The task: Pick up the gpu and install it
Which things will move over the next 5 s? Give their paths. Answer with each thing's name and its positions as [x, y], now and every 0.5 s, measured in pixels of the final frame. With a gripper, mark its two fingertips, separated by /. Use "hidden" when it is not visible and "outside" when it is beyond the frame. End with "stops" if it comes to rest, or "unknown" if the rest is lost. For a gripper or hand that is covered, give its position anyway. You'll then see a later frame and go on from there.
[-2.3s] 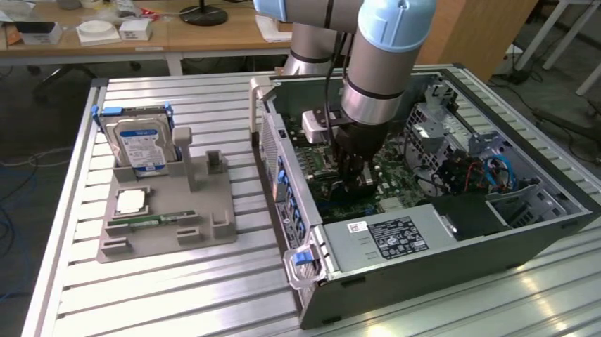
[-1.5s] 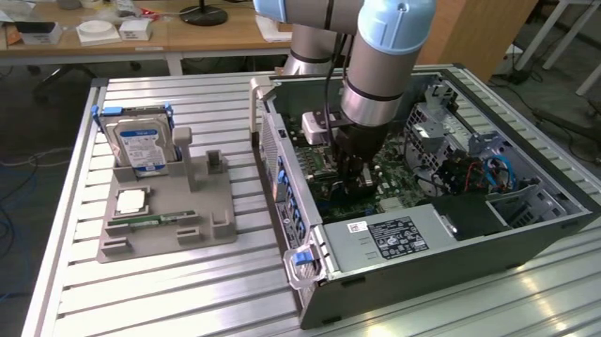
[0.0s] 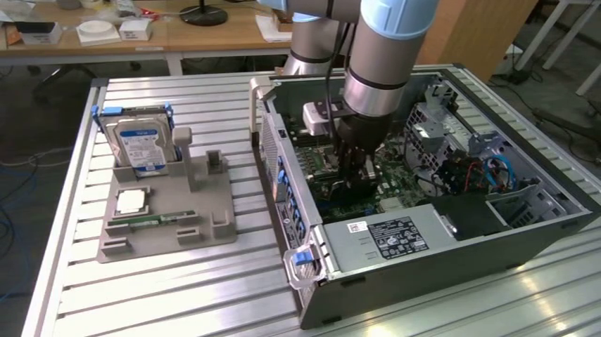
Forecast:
gripper: [342, 182]/[347, 192] [343, 180]/[348, 190] [343, 179]/[348, 189] [344, 177]/[348, 187] [344, 175]/[349, 185] [347, 177]/[348, 179] [347, 178]/[347, 178] [347, 178]/[347, 178] [347, 178]/[347, 178] [344, 178]/[344, 178] [335, 180]/[335, 180]

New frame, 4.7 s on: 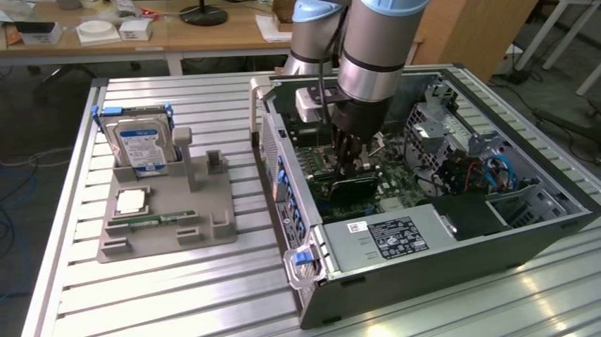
gripper: [341, 179]/[341, 179] [332, 180]/[332, 181] [327, 181]/[328, 182] [327, 182]/[327, 182] [327, 179]/[327, 179] [326, 175]/[326, 175] [322, 174]/[322, 174] [314, 175]/[314, 175] [307, 175]/[307, 175] stops

